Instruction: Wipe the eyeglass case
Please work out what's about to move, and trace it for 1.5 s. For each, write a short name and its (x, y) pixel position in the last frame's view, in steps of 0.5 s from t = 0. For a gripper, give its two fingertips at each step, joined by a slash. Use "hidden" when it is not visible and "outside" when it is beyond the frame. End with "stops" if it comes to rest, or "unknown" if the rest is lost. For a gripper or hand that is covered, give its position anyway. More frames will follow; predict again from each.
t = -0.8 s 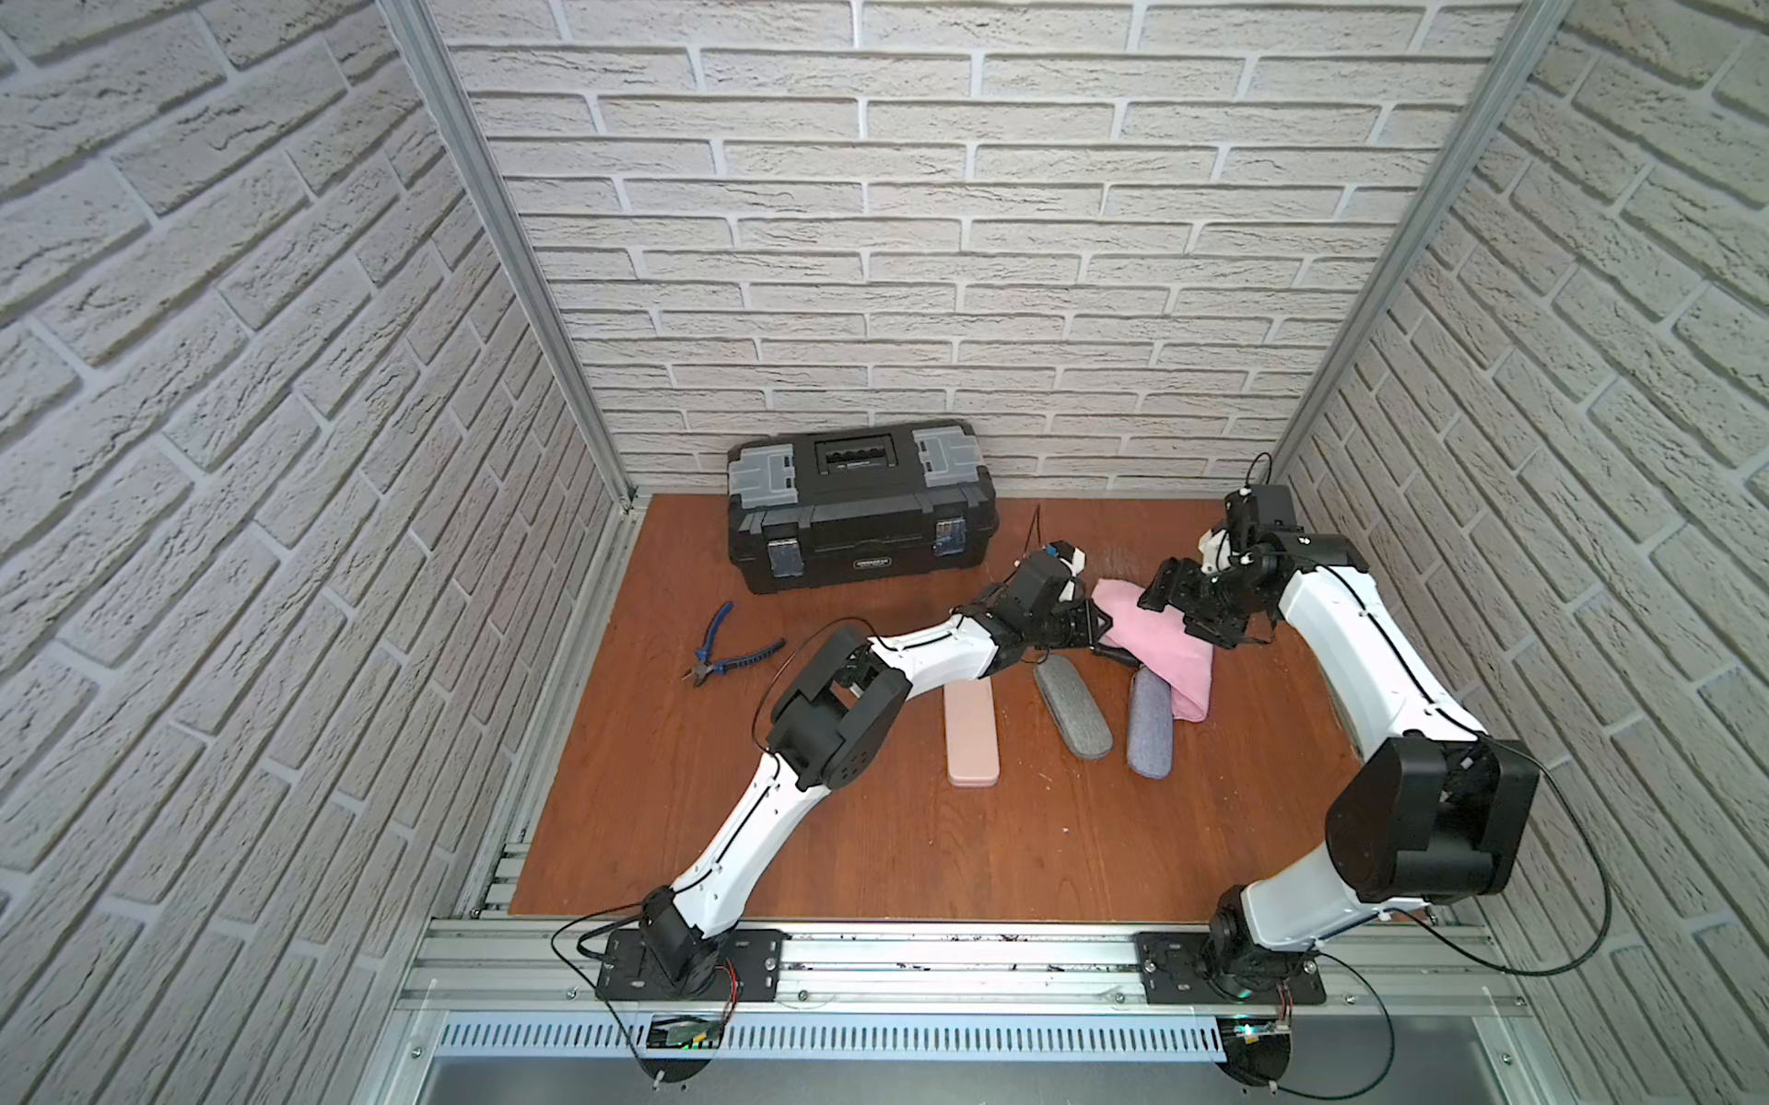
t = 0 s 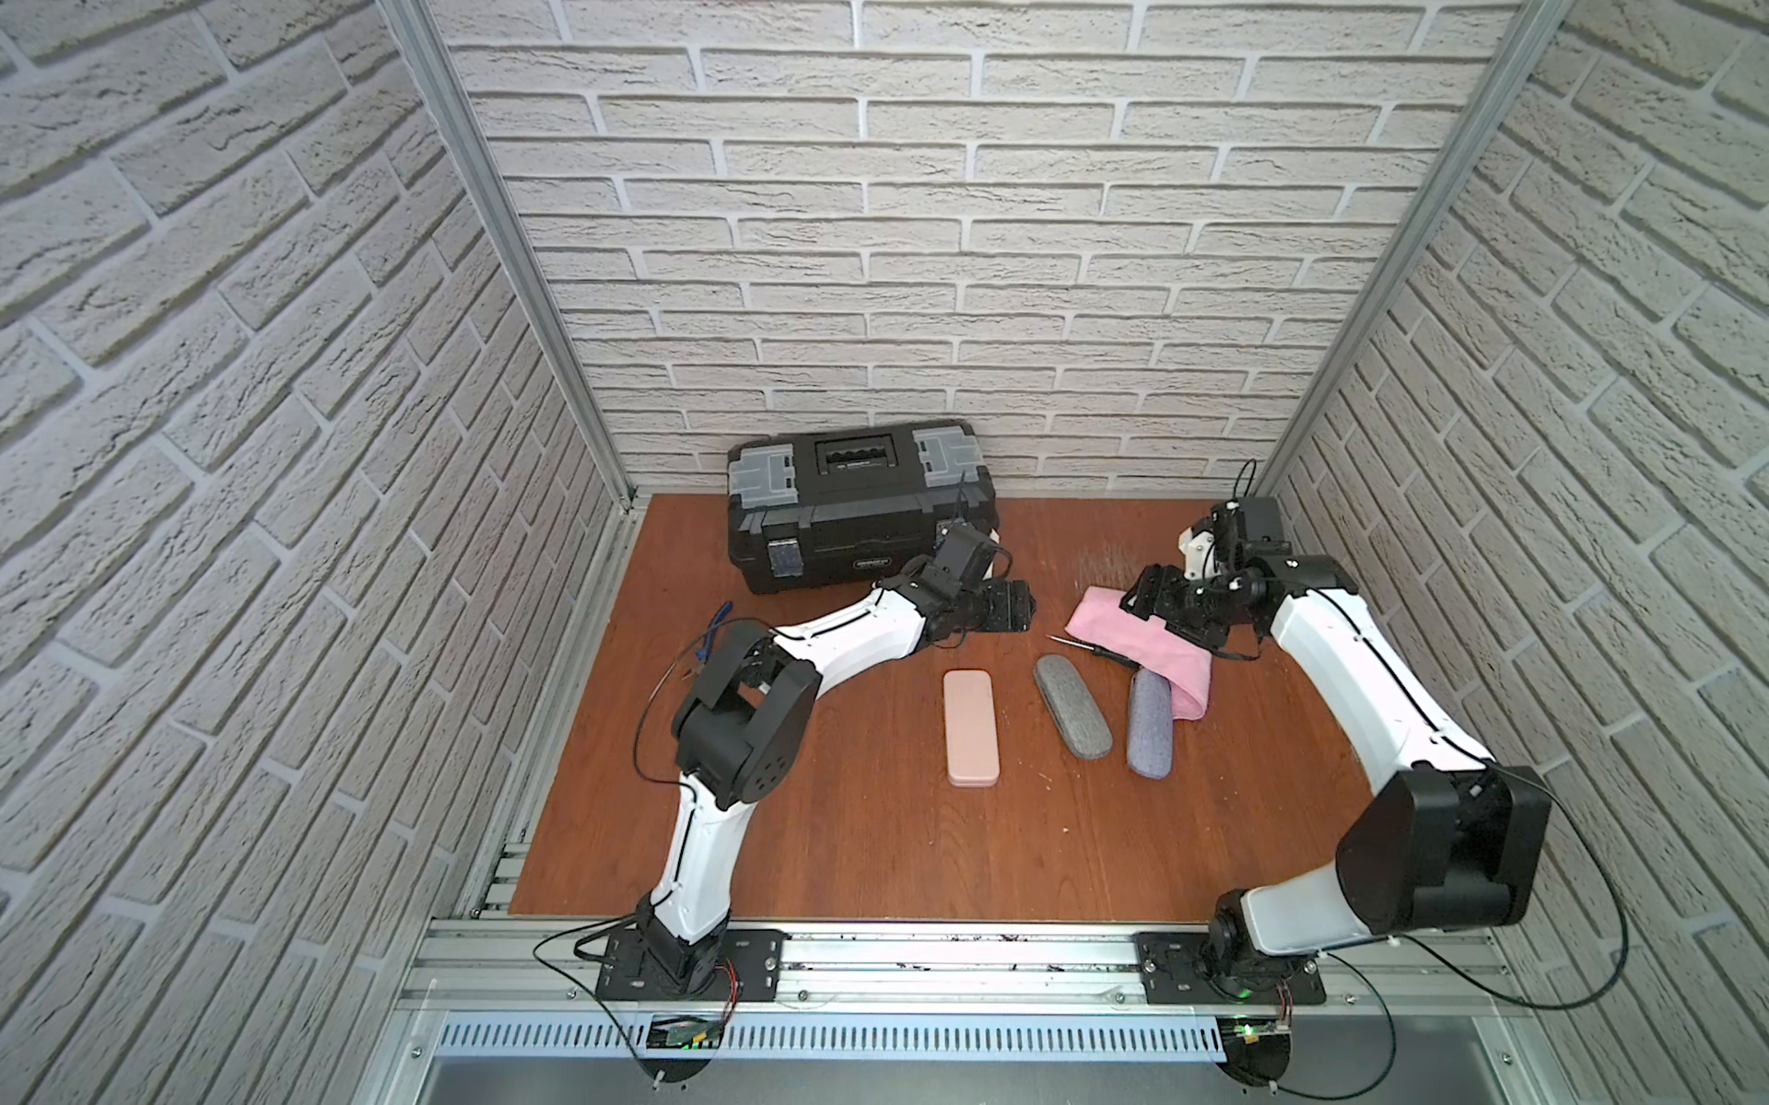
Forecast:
robot's left gripper: (989, 610)/(1038, 608) (851, 597)/(919, 617) (660, 669)/(730, 659) (678, 652)/(743, 649)
robot's right gripper: (1122, 604)/(1164, 624) (1121, 628)/(1188, 635) (1136, 640)/(1205, 641) (1116, 653)/(1179, 649)

